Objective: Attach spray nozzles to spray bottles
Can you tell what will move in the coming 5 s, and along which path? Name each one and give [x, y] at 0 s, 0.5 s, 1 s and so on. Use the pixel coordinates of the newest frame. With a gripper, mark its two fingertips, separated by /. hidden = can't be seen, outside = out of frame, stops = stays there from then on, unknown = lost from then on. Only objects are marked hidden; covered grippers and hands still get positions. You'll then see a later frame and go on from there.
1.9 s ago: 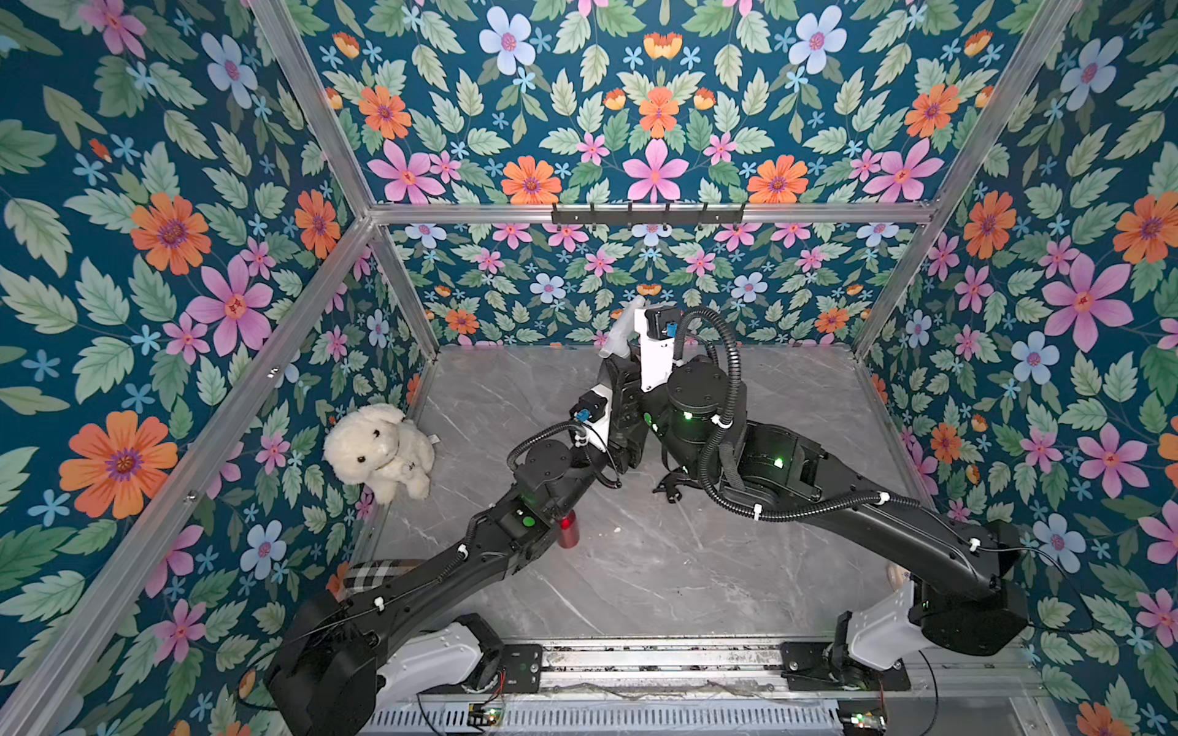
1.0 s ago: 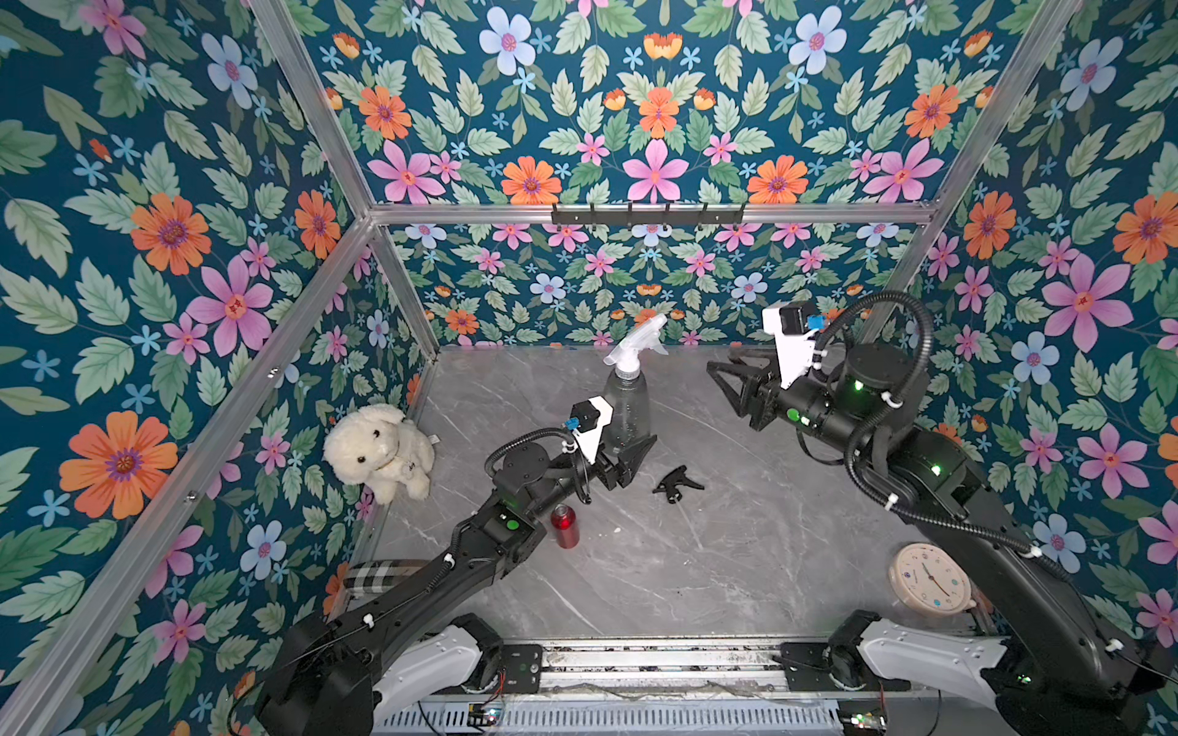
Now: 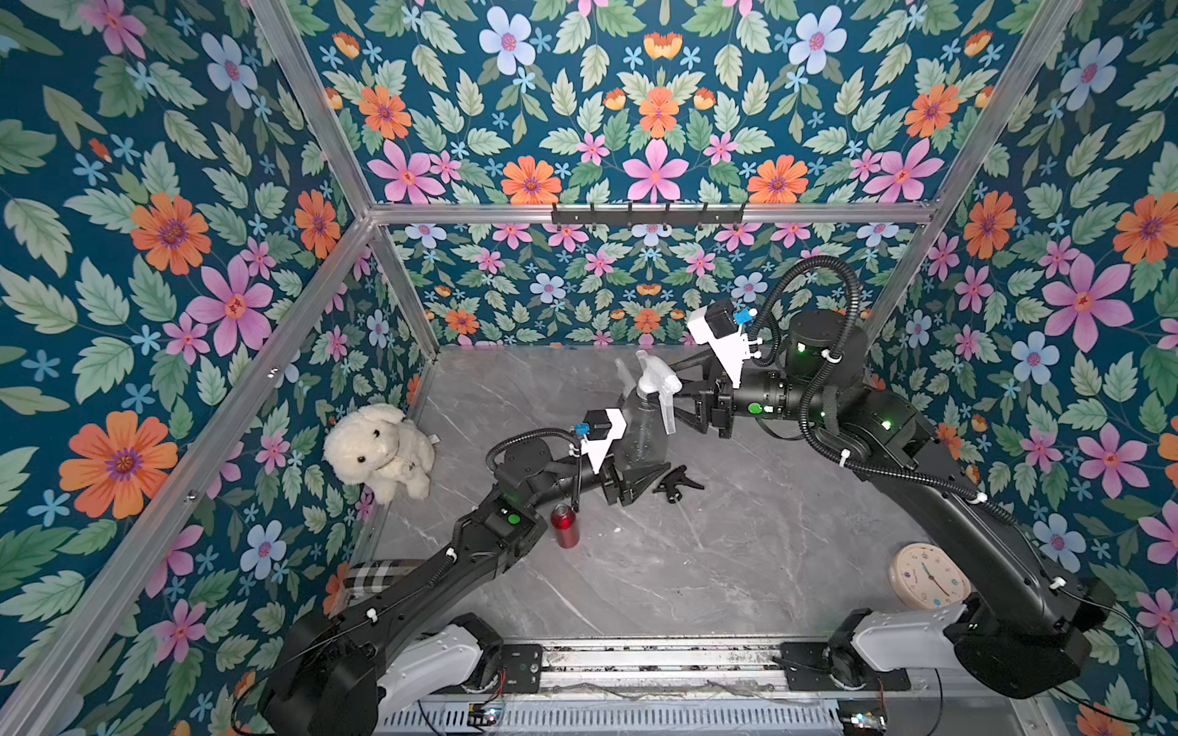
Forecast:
smoky translucent spray bottle: [642, 432] [639, 428] [625, 405] [624, 392] [621, 392] [616, 392] [617, 398] [617, 401] [619, 400] [632, 397] [670, 391]
white spray nozzle: [657, 379] [651, 371] [631, 352] [629, 333] [624, 337] [618, 340] [629, 351] [637, 355] [640, 356] [658, 353] [693, 350]
robot's left gripper: [650, 426]/[669, 463] [652, 424]/[670, 461] [637, 402]/[668, 429] [616, 394]/[653, 410] [615, 396]/[651, 415] [603, 397]/[641, 412] [596, 404]/[634, 416] [595, 405]/[633, 417] [592, 404]/[630, 415] [592, 401]/[643, 418] [601, 401]/[652, 421]
robot's right gripper: [649, 397]/[657, 376] [642, 388]/[646, 378] [617, 371]/[628, 362] [591, 380]/[609, 372] [636, 413]/[664, 386] [627, 332]/[663, 316] [610, 336]/[638, 325] [629, 348]/[658, 338] [638, 349]/[642, 348] [655, 349]/[661, 347] [710, 343]/[716, 342]

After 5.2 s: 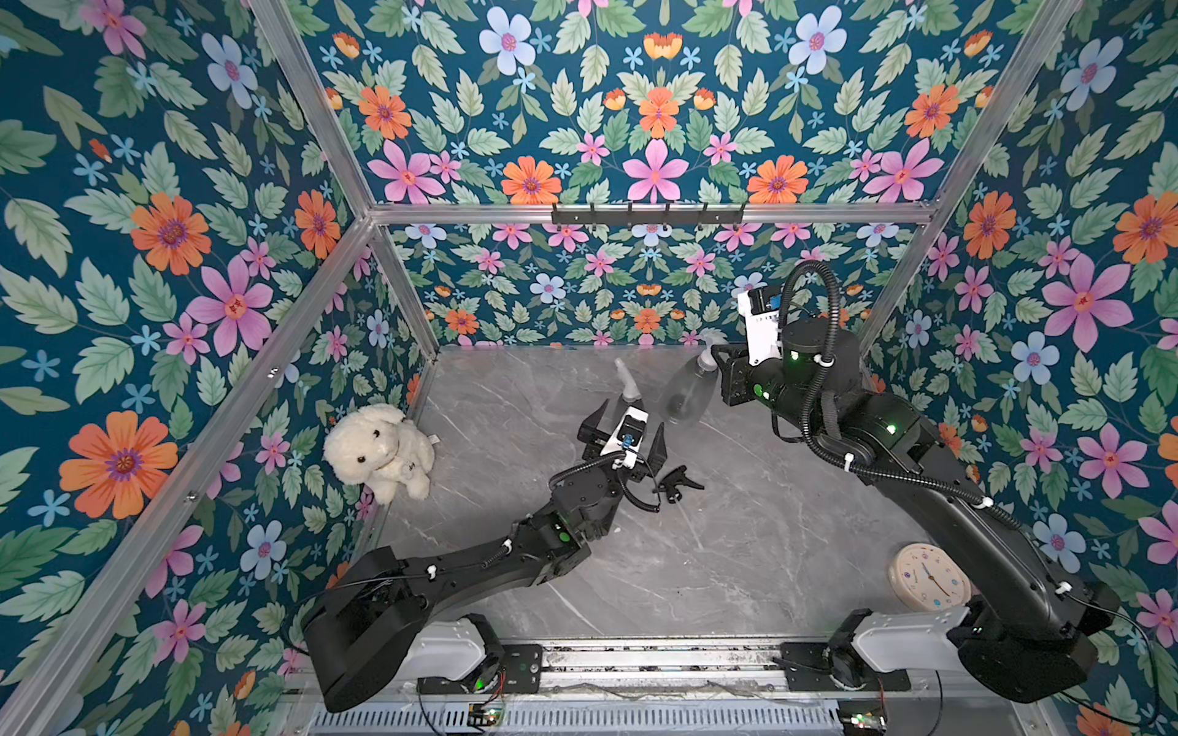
smoky translucent spray bottle: [692, 388] [688, 410] [685, 420] [685, 420] [685, 420] [685, 420] [685, 420] [685, 420] [685, 420] [685, 420] hidden
white spray nozzle: [712, 350] [700, 374] [692, 385] [692, 385] [692, 385] [692, 385] [692, 385] [692, 385] [692, 385] hidden hidden
red metal bottle: hidden [565, 528] [565, 528] [565, 528] [565, 528] [565, 528] [565, 528] [565, 528] [580, 515] [650, 475] [659, 465]
robot's left gripper: [608, 401]/[659, 423] [567, 393]/[625, 404] [545, 404]/[604, 410] [540, 403]/[600, 407] [493, 406]/[555, 395] [477, 419]/[539, 406] [477, 424]/[539, 410] [479, 424]/[542, 411] [485, 423]/[547, 413] [584, 426]/[632, 457] [640, 436]/[662, 481]
robot's right gripper: [715, 350]/[721, 348] [697, 372]/[703, 370] [688, 379]/[693, 378] [689, 366]/[713, 363] [603, 456]/[627, 439] [547, 520]/[575, 492] [547, 529]/[571, 503] [550, 523]/[568, 504] [565, 504]/[581, 489] [645, 453]/[661, 441] [684, 447]/[698, 435]

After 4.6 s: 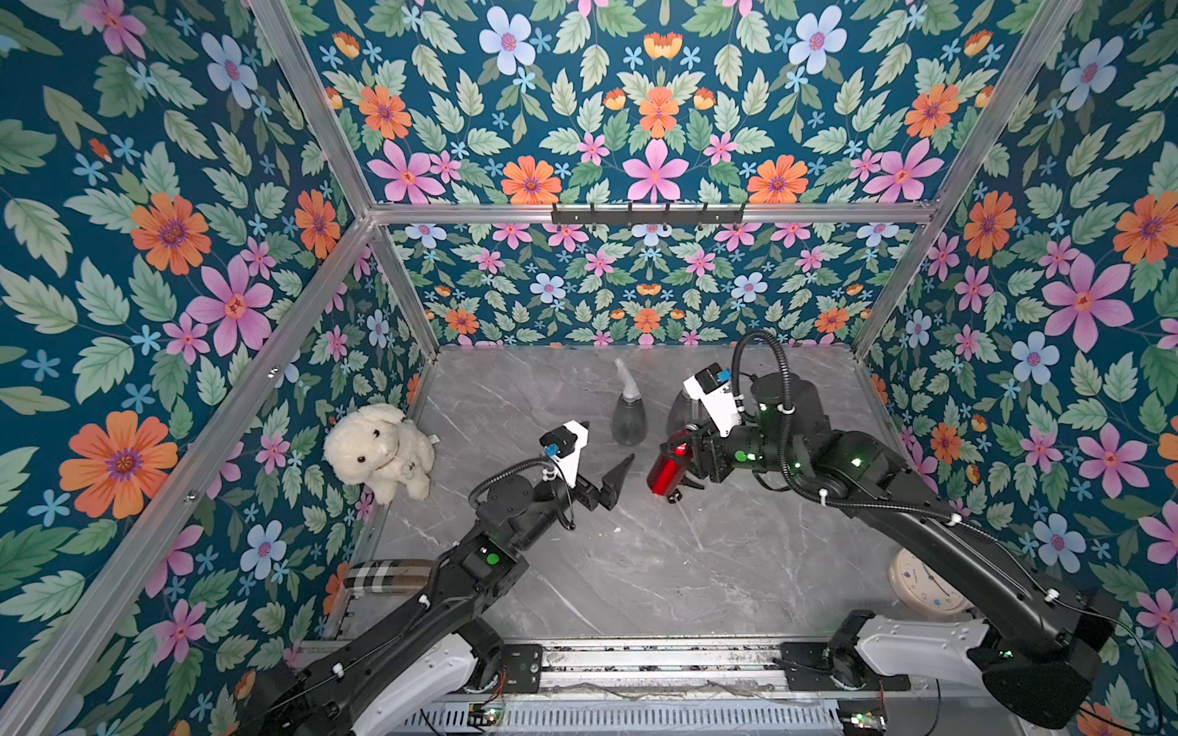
red metal bottle: [666, 467] [657, 465] [648, 462] [637, 460] [638, 458] [639, 458] [639, 448] [629, 439] [617, 431] stops
robot's left gripper: [591, 425]/[634, 457] [648, 441]/[665, 489] [660, 452]/[668, 496] [661, 451]/[669, 492] [663, 458]/[668, 488] [663, 460]/[667, 485] [662, 457]/[667, 482] [654, 447]/[661, 472] [637, 437]/[650, 460] stops
robot's right gripper: [662, 449]/[678, 437] [681, 443]/[695, 431] [647, 443]/[659, 429] [627, 441]/[639, 426] [629, 442]/[641, 426] [629, 441]/[642, 425] [638, 436]/[658, 410] [683, 433]/[713, 419] [673, 492]/[696, 488] [663, 495]/[681, 491] [658, 489]/[676, 483]

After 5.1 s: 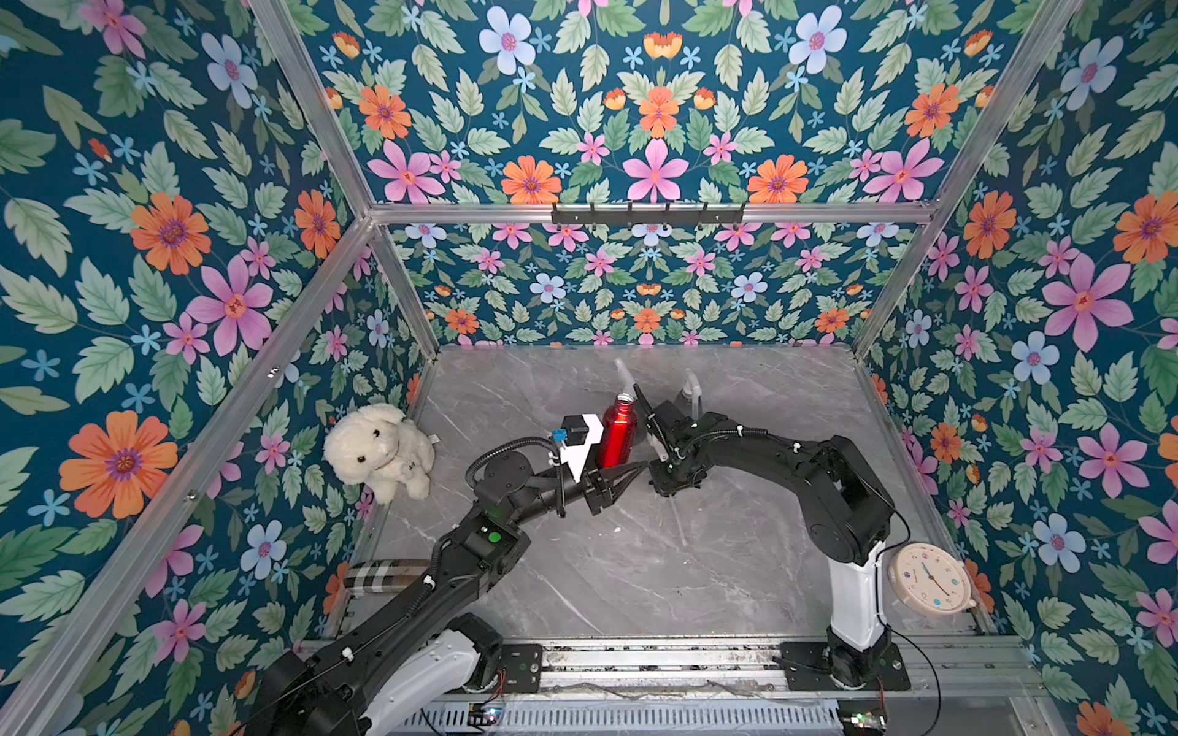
black spray nozzle: [674, 482] [677, 480] [703, 405] [704, 304] [673, 284] [649, 298] [645, 310] [649, 298] [651, 297] [642, 323] [631, 360]
robot's right gripper: [658, 490]/[676, 484] [668, 489]/[679, 485] [689, 425]/[702, 421] [688, 311]/[700, 303] [655, 300]/[664, 288] [636, 314]/[644, 302] [633, 330]/[641, 319] [643, 307]/[652, 295] [637, 320]/[646, 308] [632, 338]/[640, 327] [619, 383]/[625, 371]

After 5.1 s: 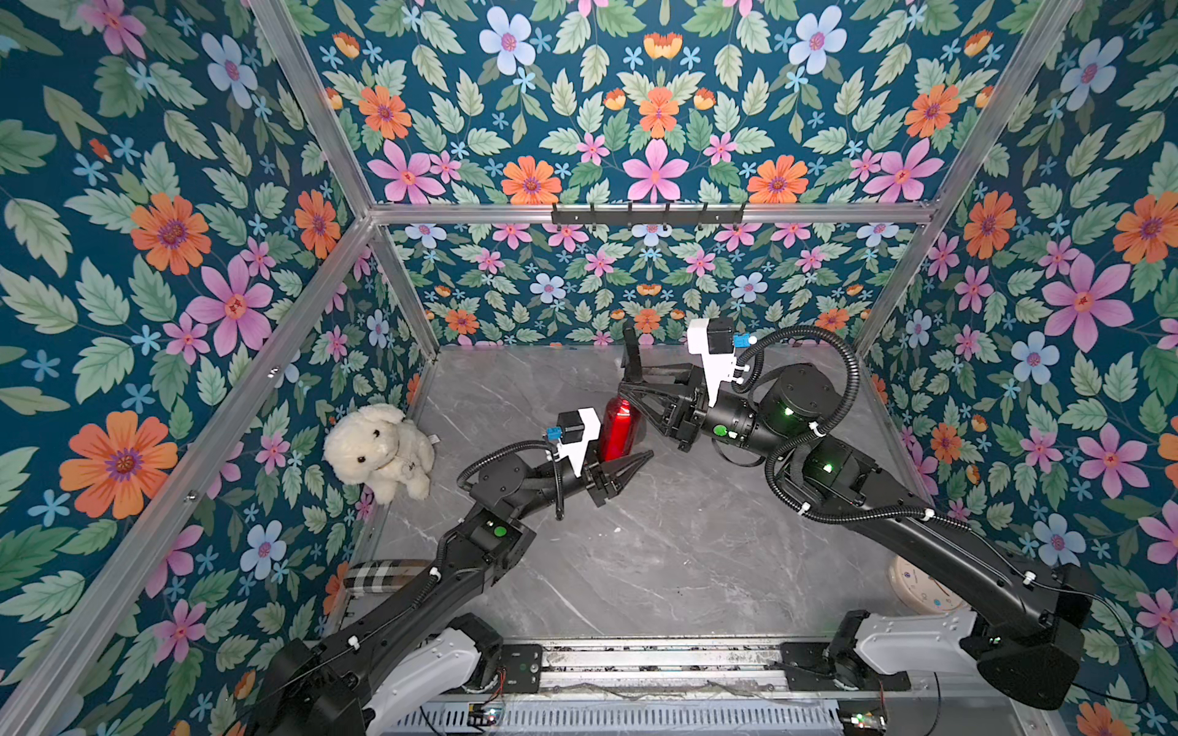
robot's right gripper: [621, 386]/[626, 374] [616, 389]/[624, 374] [615, 390]/[624, 376] [612, 392]/[621, 379] [585, 391]/[598, 380] [592, 396]/[608, 383] [600, 413]/[621, 391] [625, 444]/[642, 409] [676, 391]/[692, 357] [652, 388]/[656, 358] [639, 396]/[643, 382]

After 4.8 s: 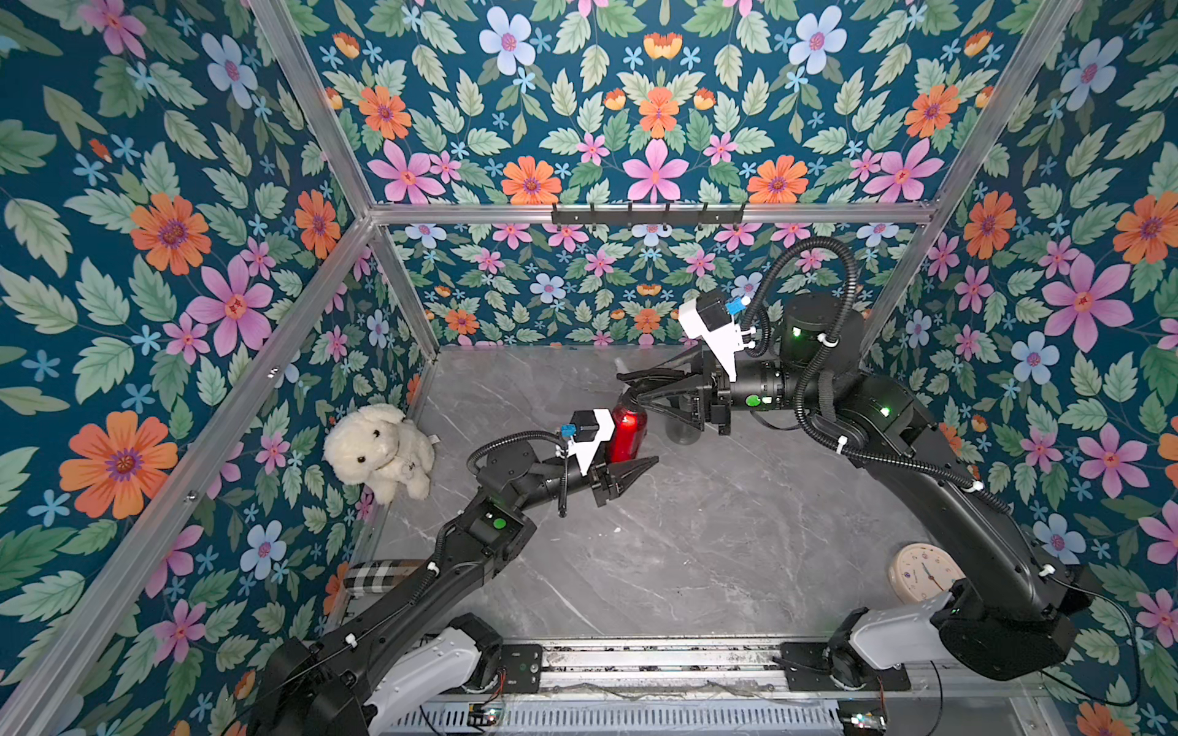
red metal bottle: [626, 436] [622, 433] [618, 431] [607, 421] [604, 420] [609, 420] [614, 421] [618, 426] [625, 436] stops
black spray nozzle: [644, 386] [637, 384] [630, 381] [617, 372] [613, 370] [619, 371] [627, 373] [631, 378] [637, 388] [631, 391] [621, 391]
robot's left gripper: [646, 432]/[658, 458] [646, 430]/[658, 455] [640, 428]/[654, 452] [622, 417]/[642, 435] [617, 411]/[640, 426] [625, 413]/[646, 430] [627, 410]/[648, 428] [627, 410]/[649, 429] [646, 428]/[662, 453] [650, 435]/[662, 461] [655, 444]/[658, 472]
robot's right gripper: [640, 398]/[644, 378] [637, 389]/[639, 382] [630, 389]/[633, 383] [614, 381]/[619, 378] [600, 380]/[612, 374] [601, 395]/[627, 378] [616, 409]/[646, 383] [694, 384]/[723, 364] [669, 408]/[675, 385] [663, 414]/[658, 390] [663, 421]/[657, 397]

